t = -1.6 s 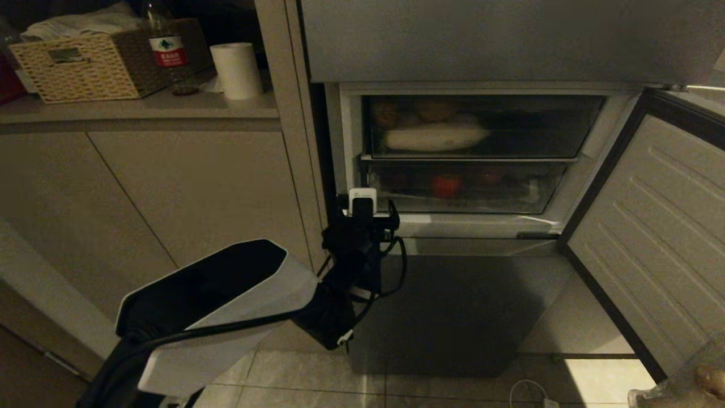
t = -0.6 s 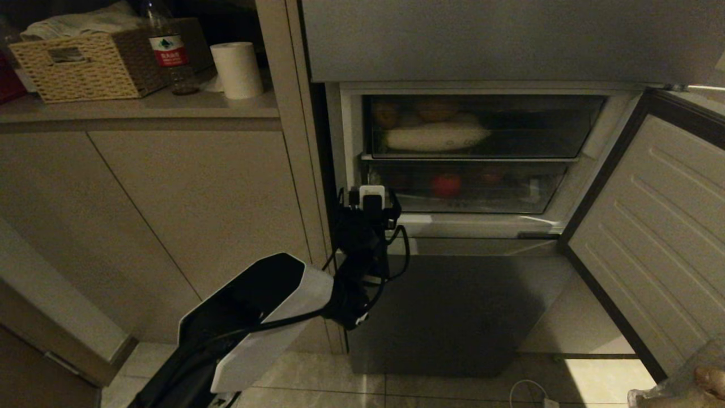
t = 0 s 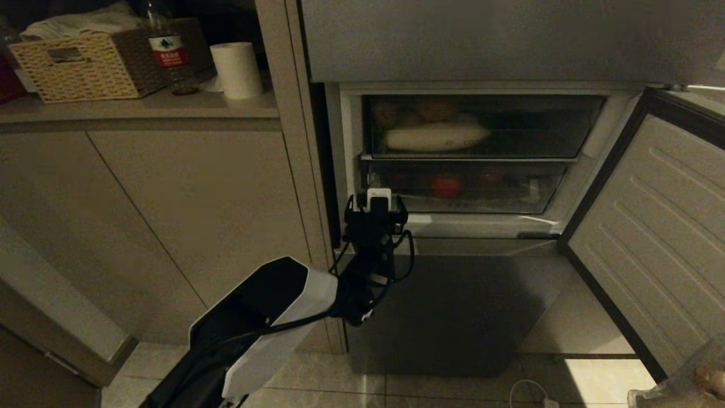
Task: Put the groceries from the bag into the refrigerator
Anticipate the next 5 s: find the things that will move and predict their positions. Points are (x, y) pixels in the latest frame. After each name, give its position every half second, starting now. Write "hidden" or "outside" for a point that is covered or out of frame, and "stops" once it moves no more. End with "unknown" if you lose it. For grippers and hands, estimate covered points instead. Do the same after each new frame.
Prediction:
clear plastic fridge drawer: (462, 187) (462, 187) (462, 187) (462, 187) (462, 187) (463, 189) (468, 199) (470, 201) stops
robot's left gripper: (381, 202) (383, 201) (384, 201) (386, 201) (390, 216) (398, 246) (399, 248) (394, 243) (386, 228) (386, 219) (387, 214)

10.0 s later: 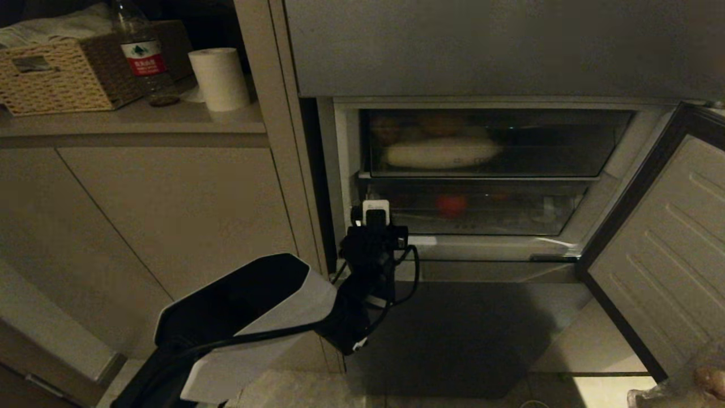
robot's left gripper: (383, 215) (382, 212) (380, 205) (379, 202) (381, 200) (378, 199) (372, 198) (372, 197) (371, 204) (376, 207) (376, 212)

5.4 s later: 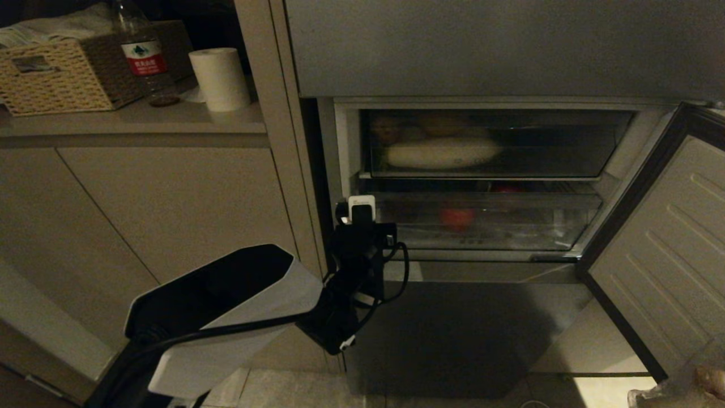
robot's left gripper: (375, 215) (375, 221) (375, 228) (376, 228) (366, 222) (364, 214) (381, 223) (403, 227) (417, 219) (409, 198) (414, 199)

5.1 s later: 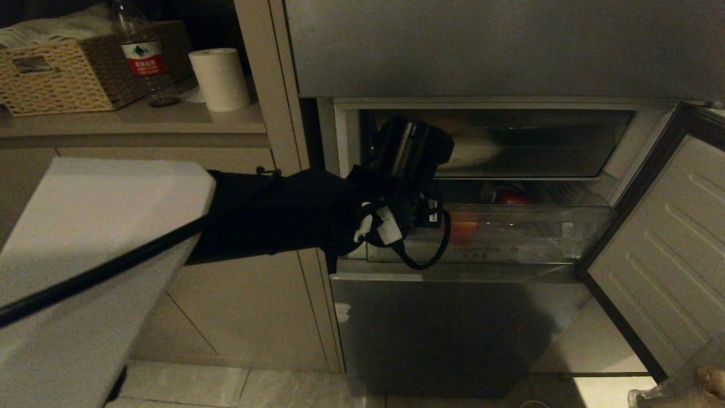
clear plastic fridge drawer: (483, 222) (483, 222) (483, 222) (483, 222) (483, 222) (483, 222) (484, 224) (485, 227) (488, 231) (492, 237) (494, 241)
robot's left gripper: (413, 200) (414, 204) (408, 212) (410, 221) (421, 206) (410, 197) (410, 202) (401, 214) (405, 208) (410, 211) (421, 225)

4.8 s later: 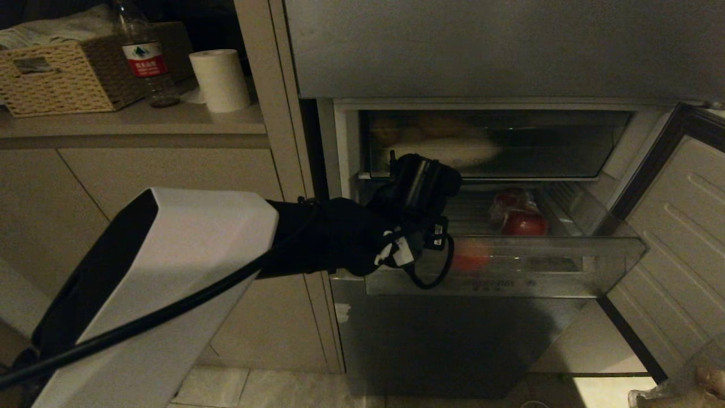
plastic-wrapped pack of poultry: (701, 389) (702, 388) (717, 377) (721, 344) (705, 291) (683, 243) (646, 217) (614, 186) (586, 195) (572, 208) (558, 220)
robot's left gripper: (418, 224) (424, 225) (425, 226) (432, 232) (434, 232) (433, 231) (434, 230) (437, 233) (434, 216) (430, 202) (429, 199)
robot's right gripper: outside outside outside outside outside outside (708, 233) (664, 191) (633, 196) (607, 191) (590, 194)

